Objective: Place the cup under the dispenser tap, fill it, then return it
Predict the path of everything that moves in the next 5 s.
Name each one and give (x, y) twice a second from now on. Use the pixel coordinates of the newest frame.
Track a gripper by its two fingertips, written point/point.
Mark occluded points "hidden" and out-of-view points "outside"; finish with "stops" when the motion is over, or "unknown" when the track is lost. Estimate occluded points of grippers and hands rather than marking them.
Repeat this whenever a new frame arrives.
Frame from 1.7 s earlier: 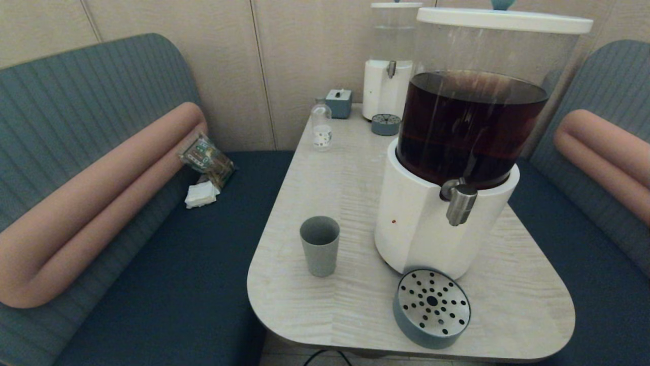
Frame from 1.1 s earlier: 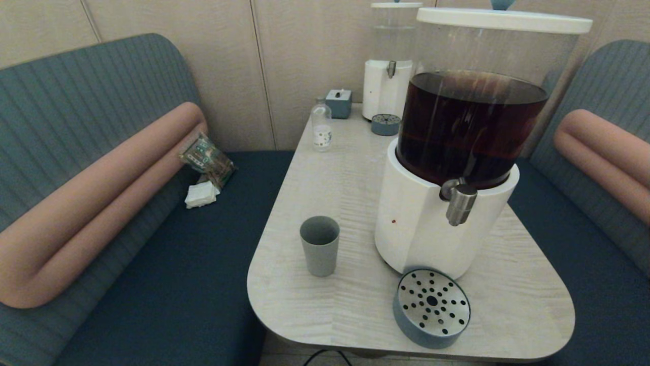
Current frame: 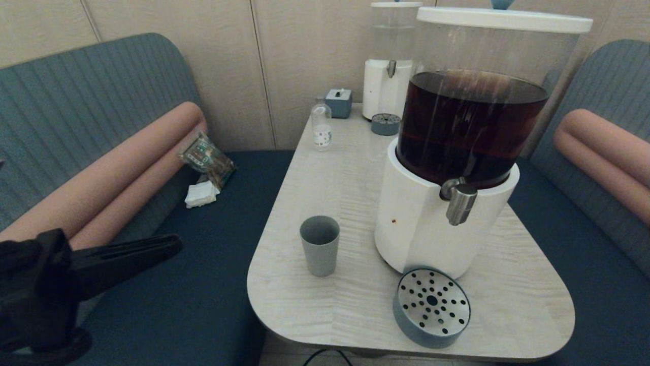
robot's left gripper: (174, 236)/(175, 236) (229, 171)/(229, 171) (261, 231)/(261, 231) (263, 246)/(266, 249) (260, 256)/(272, 280) (270, 252)/(284, 284) (290, 243)/(303, 275) (300, 233)/(314, 265) (313, 229)/(328, 260) (314, 227)/(332, 257) (318, 232)/(329, 251)

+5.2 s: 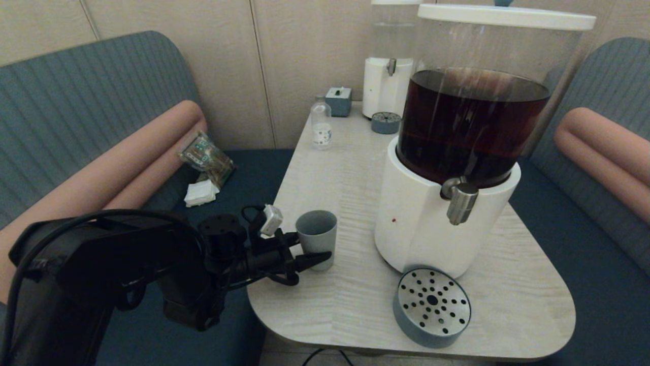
grey cup: (317, 239) (303, 248) (289, 258) (302, 278) (324, 302) (360, 314) (394, 301) (408, 289) (414, 283) (424, 279) (436, 275)
robot's left gripper: (318, 233)/(329, 251) (314, 238)/(325, 257) (295, 244)/(306, 272) (310, 264)/(320, 304) (332, 287)/(342, 333) (361, 307)/(373, 353) (389, 288)/(408, 326) (402, 275)/(422, 308) (406, 273)/(426, 303) (418, 267)/(439, 296) (426, 266)/(447, 293)

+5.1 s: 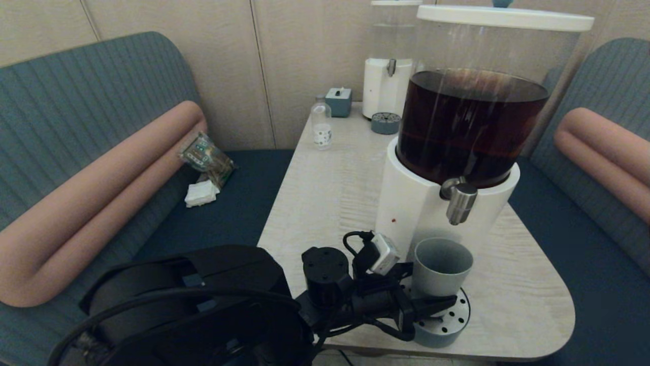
robot's left gripper: (426, 267)/(447, 294) (426, 266)/(447, 292) (422, 264)/(443, 290) (416, 261)/(447, 298) (410, 267)/(444, 309) (394, 266)/(429, 310) (336, 237)/(370, 278) (247, 194)/(250, 196) (111, 128)/(112, 128) outside outside

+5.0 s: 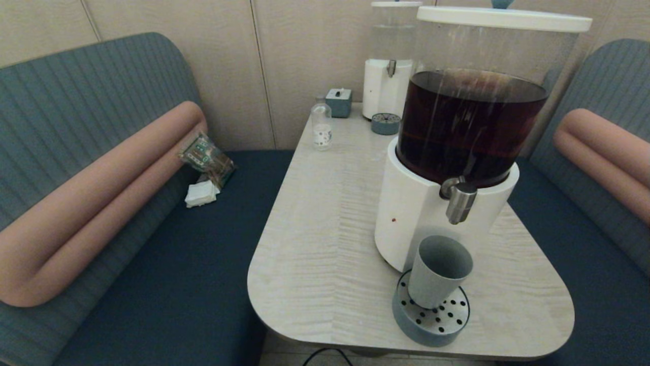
robot's right gripper: outside outside outside outside outside outside (565, 223)/(565, 223) (530, 214)/(530, 214) (505, 199)/(505, 199) (500, 186)/(500, 186) (493, 193)/(494, 193)

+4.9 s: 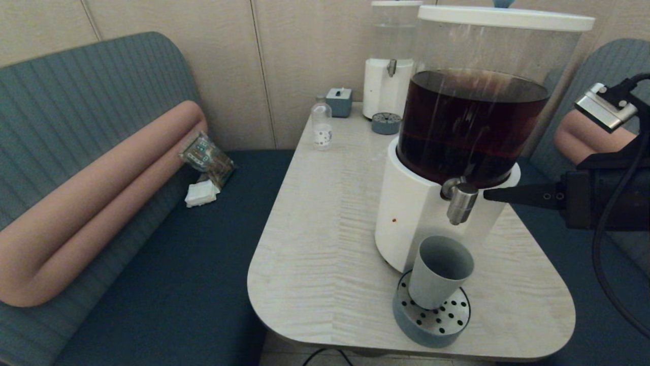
metal tap lever: (463, 181) (463, 181) (463, 181) (463, 181) (463, 181) (458, 180) (452, 180) (449, 181) stops
robot's right gripper: (494, 194)/(494, 194) (489, 188)/(489, 188) (485, 182)/(485, 182) (477, 182)/(477, 182) (474, 181)/(474, 181) (464, 184)/(465, 184) (460, 176)/(461, 176) (455, 174)/(456, 174) (449, 173)/(449, 173) (447, 175)/(447, 174) (470, 164)/(470, 164)

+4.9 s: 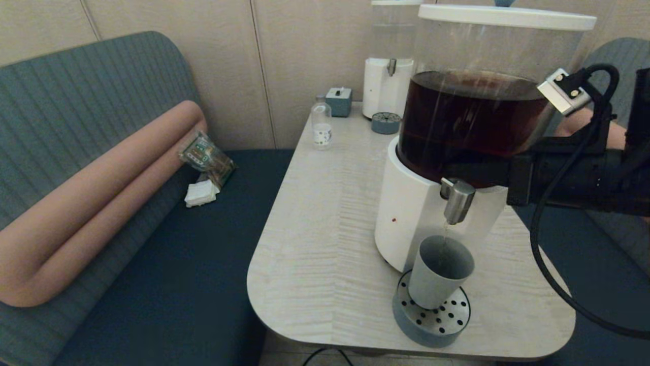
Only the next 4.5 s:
robot's right gripper: (461, 167)/(462, 167) (498, 162)/(498, 162) (609, 174)/(609, 173) outside outside outside outside outside stops

